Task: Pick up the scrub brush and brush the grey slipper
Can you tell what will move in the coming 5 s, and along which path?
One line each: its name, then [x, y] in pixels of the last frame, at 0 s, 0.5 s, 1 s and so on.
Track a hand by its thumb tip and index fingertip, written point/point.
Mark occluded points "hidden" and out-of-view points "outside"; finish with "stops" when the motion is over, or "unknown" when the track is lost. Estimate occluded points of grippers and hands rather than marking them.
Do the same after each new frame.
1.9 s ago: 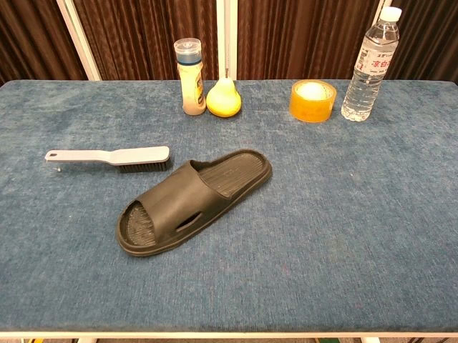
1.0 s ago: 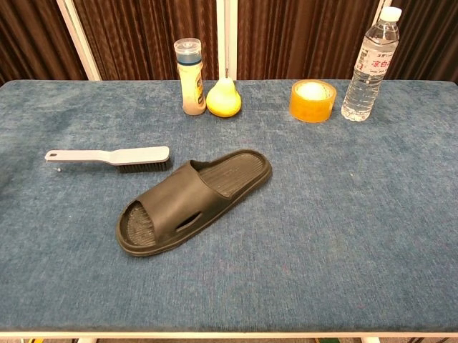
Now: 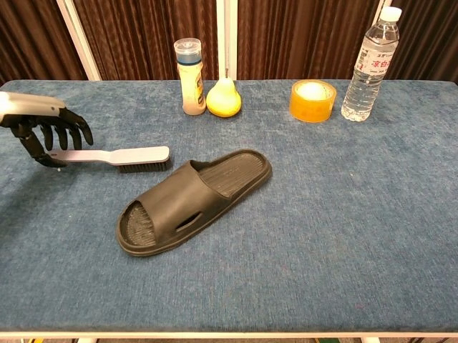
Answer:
lilac scrub brush: [109, 159] [109, 159] [108, 159] [106, 159] [106, 157] [106, 152] [108, 143] [107, 127] [97, 121] [98, 141] [107, 170]
left robot hand: [66, 165]/[92, 144] [78, 175]/[99, 150] [86, 182]/[103, 156] [93, 186]/[106, 158] [90, 189]/[96, 165] [89, 187]/[85, 163] [90, 173]/[82, 151] [86, 146]/[90, 142] [75, 148]/[77, 146] [74, 170]/[74, 169] [83, 195]/[81, 193]
right robot hand: outside outside outside outside outside outside outside outside [443, 151]/[383, 68] [347, 168]/[285, 105] [261, 182]/[200, 141]

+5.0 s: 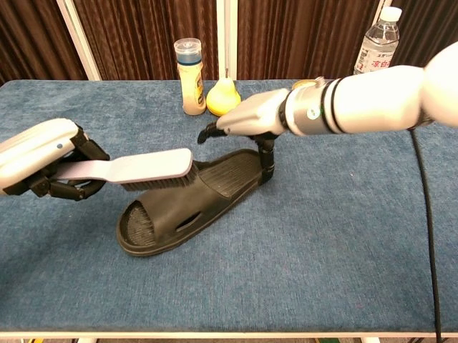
lilac scrub brush: [107, 170] [115, 188] [118, 171] [113, 193] [117, 186] [118, 184] [111, 175] [120, 175] [114, 195] [84, 160] [66, 151]
left robot hand: [83, 195]/[81, 193] [89, 209]/[89, 205] [96, 194]/[96, 191] [95, 217]/[97, 212] [98, 202]/[102, 198] [99, 198]/[103, 195] [98, 191]/[100, 187] [107, 195]/[110, 191] [97, 222]/[101, 218] [74, 193]/[77, 188] [54, 179]/[58, 174]
right robot hand: [261, 182]/[200, 141] [252, 186]/[206, 154] [253, 186]/[209, 156] [249, 184]/[205, 154] [250, 183]/[205, 153] [251, 183]/[206, 154] [252, 186]/[207, 156] [252, 185]/[208, 155] [252, 184]/[209, 154] [258, 186]/[205, 143] [301, 134]/[247, 74]

